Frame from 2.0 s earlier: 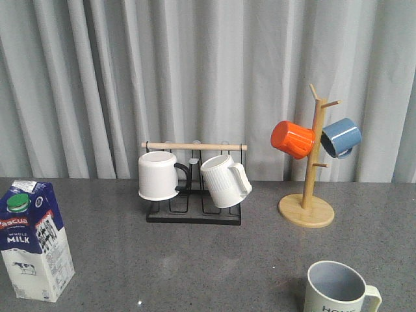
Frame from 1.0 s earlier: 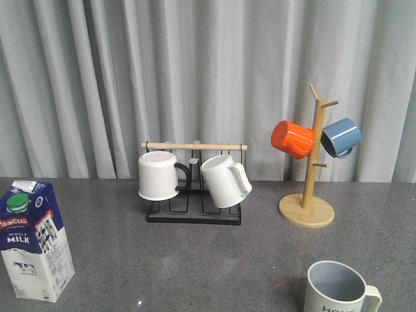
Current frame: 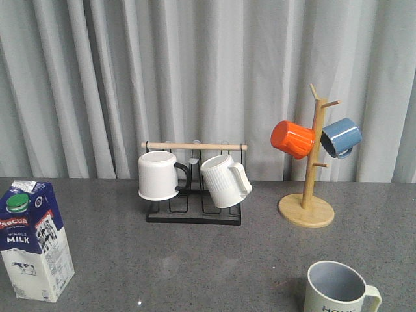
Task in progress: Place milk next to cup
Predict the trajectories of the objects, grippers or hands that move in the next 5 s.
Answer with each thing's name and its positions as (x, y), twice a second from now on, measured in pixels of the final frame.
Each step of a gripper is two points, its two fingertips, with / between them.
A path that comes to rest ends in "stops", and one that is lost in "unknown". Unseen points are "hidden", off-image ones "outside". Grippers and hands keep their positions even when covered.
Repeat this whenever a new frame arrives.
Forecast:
white HOME mug: (339, 296) (339, 296) (339, 296) (340, 296) (344, 296) (334, 292) (270, 268) (249, 274) (247, 278) stops
robot's right gripper: outside outside outside outside outside (374, 309)/(377, 309) (290, 254)/(292, 253) (272, 279)/(278, 277) (275, 282)/(294, 276) (334, 245)/(342, 240) outside

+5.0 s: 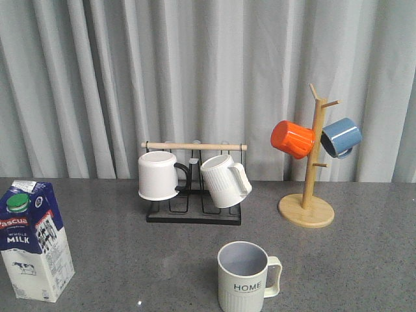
blue and white milk carton: (36, 241) (36, 241) (36, 241) (36, 241) (36, 241) (36, 241) (36, 241) (41, 231) (119, 133) (165, 189) (178, 226)
robot's left gripper: outside outside outside outside/(12, 157) outside/(26, 182) (1, 197)/(37, 200) (14, 216)/(45, 219) (25, 208)/(49, 209) (93, 113)/(113, 112) (151, 170)/(170, 172) (167, 209)/(186, 213)

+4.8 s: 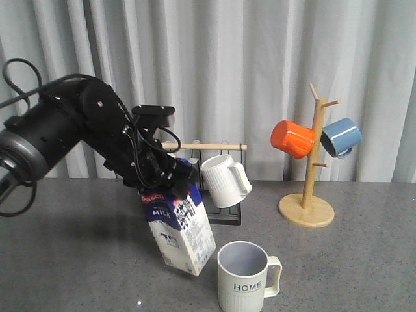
blue and white milk carton: (177, 217) (178, 237) (180, 246) stops
robot's left gripper: (165, 191)/(184, 195) (168, 214)/(187, 218) (163, 209)/(190, 213) (156, 182)/(185, 187) (125, 119)/(126, 119) (34, 95)/(34, 95) outside outside outside outside outside

